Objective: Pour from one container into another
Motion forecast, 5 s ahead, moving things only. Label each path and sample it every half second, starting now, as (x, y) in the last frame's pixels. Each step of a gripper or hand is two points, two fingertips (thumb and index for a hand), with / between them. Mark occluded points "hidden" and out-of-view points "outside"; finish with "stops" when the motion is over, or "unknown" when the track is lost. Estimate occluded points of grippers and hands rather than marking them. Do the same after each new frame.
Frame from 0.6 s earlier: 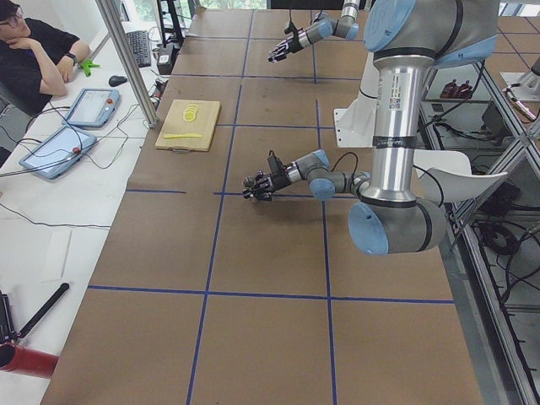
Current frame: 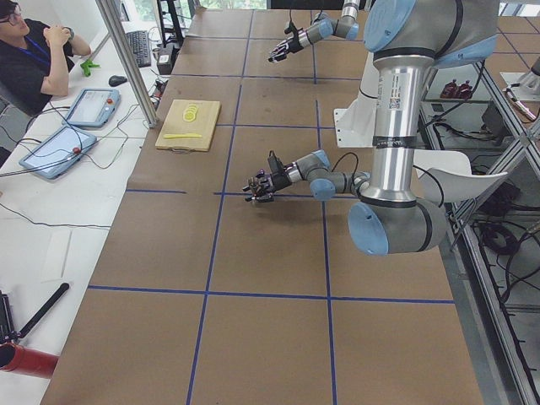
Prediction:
small clear glass: (273, 57) (274, 58) (274, 58) (275, 60) (277, 64) (279, 68) stops
human hand on the left: (61, 32)/(68, 32) (56, 29)/(65, 29) (52, 27)/(61, 26) (52, 26)/(61, 26) (55, 27)/(64, 28) stops
robot's left gripper: (246, 200)/(243, 191) (249, 199)/(246, 184) (257, 200)/(253, 183) (265, 196)/(263, 180) (276, 185)/(276, 169) (284, 171)/(287, 154) (286, 166)/(289, 149) (286, 167)/(289, 149) (286, 167)/(288, 150) (286, 165)/(289, 147) (287, 162)/(290, 145)
robot's right gripper: (269, 62)/(270, 57) (269, 62)/(270, 57) (269, 62)/(270, 57) (270, 63)/(271, 58) (271, 65)/(272, 61) (275, 72)/(276, 67) (275, 73)/(276, 68) (275, 73)/(276, 68) (276, 74)/(277, 67) (276, 74)/(278, 66) (279, 65)/(281, 57)

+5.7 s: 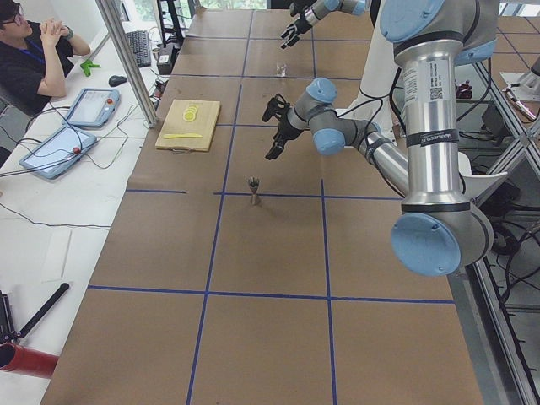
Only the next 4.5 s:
human hand on the left: (57, 25)/(66, 27) (57, 25)/(66, 27) (57, 25)/(66, 27) (57, 25)/(66, 27) (57, 25)/(65, 27) (57, 25)/(65, 27) (57, 25)/(65, 27) (57, 26)/(64, 27) (57, 28)/(56, 27) (56, 28)/(51, 27)
robot's left gripper: (268, 158)/(275, 141) (233, 180)/(247, 163) (207, 232)/(222, 211) (219, 270)/(232, 244) (230, 291)/(239, 262) stops
robot's right gripper: (282, 50)/(282, 40) (268, 35)/(267, 23) (267, 17)/(264, 8) (271, 15)/(270, 8) (270, 14)/(271, 8) (272, 11)/(274, 6) (276, 12)/(277, 7) (274, 9)/(275, 3) (273, 4)/outside (273, 4)/outside

